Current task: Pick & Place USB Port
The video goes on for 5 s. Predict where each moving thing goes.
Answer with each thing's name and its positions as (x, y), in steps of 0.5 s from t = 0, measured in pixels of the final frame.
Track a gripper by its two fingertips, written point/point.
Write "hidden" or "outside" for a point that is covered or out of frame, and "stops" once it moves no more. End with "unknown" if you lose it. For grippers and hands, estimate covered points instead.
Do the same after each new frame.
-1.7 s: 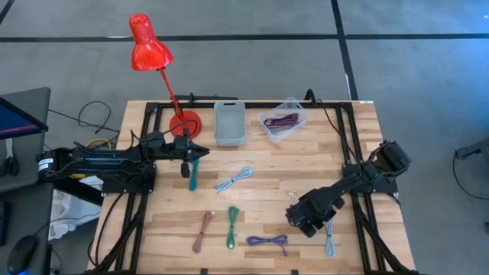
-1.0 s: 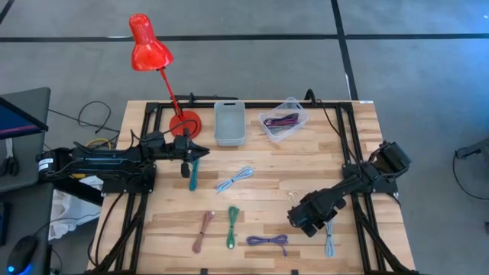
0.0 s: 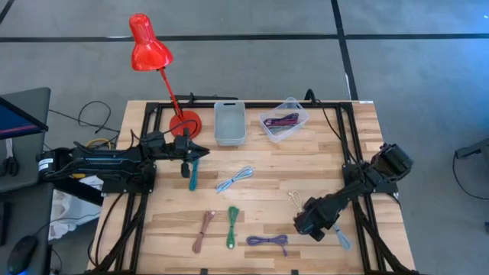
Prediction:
light blue coiled cable: (337, 233) (328, 223) (312, 201) (284, 172) (259, 148) (251, 145) (243, 142) (243, 141) (244, 139) (240, 124) (231, 112)
robot's left gripper: (210, 150)/(210, 152) (210, 150)/(210, 152) (210, 150)/(210, 152) (210, 150)/(210, 152) (216, 145)/(216, 150) (238, 148)/(237, 155) (241, 148)/(240, 156) (241, 150)/(241, 154) (240, 147)/(240, 148) (231, 133)/(231, 134) (222, 124)/(222, 125)
robot's right gripper: (331, 222)/(331, 222) (322, 214)/(322, 214) (307, 189)/(307, 189) (280, 163)/(280, 163) (256, 145)/(256, 145) (247, 142)/(247, 142) (244, 140)/(244, 140) (243, 139)/(243, 139) (246, 140)/(246, 140) (262, 145)/(263, 142) (281, 150)/(282, 147)

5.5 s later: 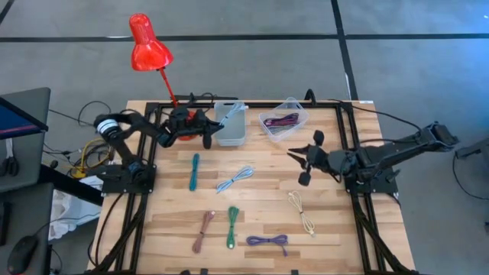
robot's left gripper: (224, 126)/(224, 126) (224, 123)/(224, 125) (225, 122)/(226, 124) (218, 133)/(217, 137) (208, 144)/(208, 146) (199, 157)/(199, 158) (197, 158)/(198, 160) (203, 152)/(203, 154) (199, 155)/(200, 157) (190, 158)/(193, 162) (196, 158)/(200, 162)

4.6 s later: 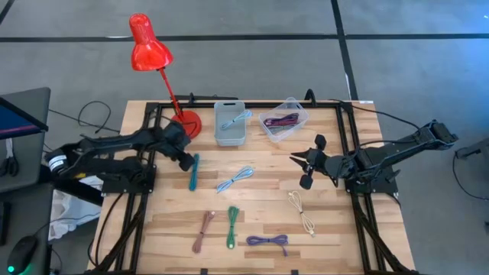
teal coiled cable: (194, 172) (191, 171) (191, 169) (201, 162) (213, 155) (227, 150) (239, 145) (250, 139) (248, 137) (248, 136) (259, 130)
robot's left gripper: (189, 159)/(193, 163) (196, 159)/(200, 163) (198, 162)/(199, 162) (208, 154)/(208, 154) (219, 145)/(219, 145) (229, 141)/(229, 142) (242, 137)/(242, 138) (253, 132)/(253, 132) (252, 130)/(252, 130) (252, 130)/(252, 130) (248, 126)/(248, 128)
robot's right gripper: (290, 157)/(291, 154) (290, 157)/(291, 155) (290, 157)/(291, 155) (291, 158)/(292, 155) (287, 156)/(288, 154) (278, 147)/(280, 144) (266, 145)/(270, 137) (255, 141)/(259, 133) (245, 141)/(249, 134) (248, 136)/(248, 135) (253, 130)/(253, 130)

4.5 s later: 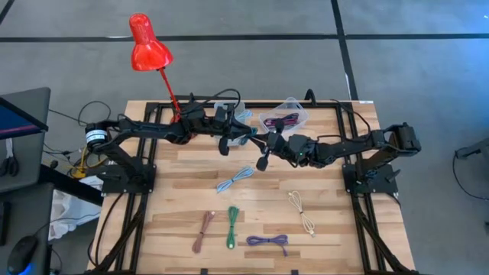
teal coiled cable: (248, 136) (259, 130) (270, 123) (278, 119) stops
robot's left gripper: (252, 130)/(252, 130) (248, 126)/(248, 128) (228, 129)/(228, 131) (217, 133)/(217, 135) stops
robot's right gripper: (248, 136)/(248, 135) (253, 130)/(253, 130) (270, 119)/(270, 119) (282, 113)/(282, 113) (282, 116)/(283, 115) (281, 114)/(283, 111) (297, 147)/(298, 144) (305, 178)/(307, 176) (303, 197)/(305, 195) (294, 206)/(300, 201) (295, 205)/(297, 204)

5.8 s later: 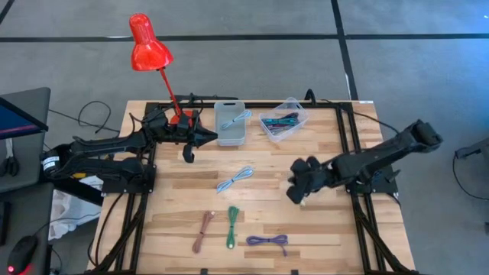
white coiled cable: (297, 189) (281, 162) (262, 145) (244, 140) (230, 139) (224, 136) (224, 132) (220, 120) (217, 113) (222, 114) (222, 115)
robot's left gripper: (218, 135)/(217, 137) (226, 132)/(226, 134) (228, 130)/(228, 135) (230, 133)/(230, 140) (231, 135)/(231, 143) (231, 136)/(231, 142) (231, 138)/(231, 138) (226, 124)/(226, 125) (222, 122)/(222, 123) (227, 120)/(227, 121) (226, 120)/(226, 120)
robot's right gripper: (289, 181)/(289, 181) (273, 155)/(273, 155) (260, 142)/(260, 142) (246, 138)/(246, 138) (229, 135)/(229, 135) (222, 131)/(222, 131) (223, 129)/(223, 129) (242, 139)/(243, 135) (264, 147)/(264, 143) (283, 163)/(284, 160) (299, 165)/(300, 162)

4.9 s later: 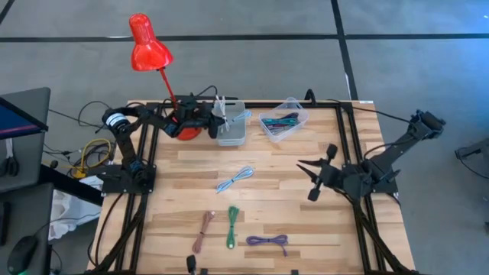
white coiled cable: (222, 115) (221, 116) (221, 117) (223, 117) (223, 120) (224, 123) stops
robot's left gripper: (227, 121)/(227, 121) (226, 115)/(228, 117) (222, 121)/(226, 125) (221, 112)/(224, 116) (227, 121)/(228, 127) (231, 134)/(231, 142) (231, 153)/(232, 161) (229, 160)/(231, 168) (232, 165)/(235, 172) (234, 172)/(237, 179) (235, 172)/(238, 179)
robot's right gripper: (297, 164)/(299, 161) (303, 165)/(305, 162) (304, 164)/(306, 161) (305, 162)/(306, 160) (305, 162)/(306, 160) (305, 163)/(306, 160) (304, 155)/(306, 153) stops

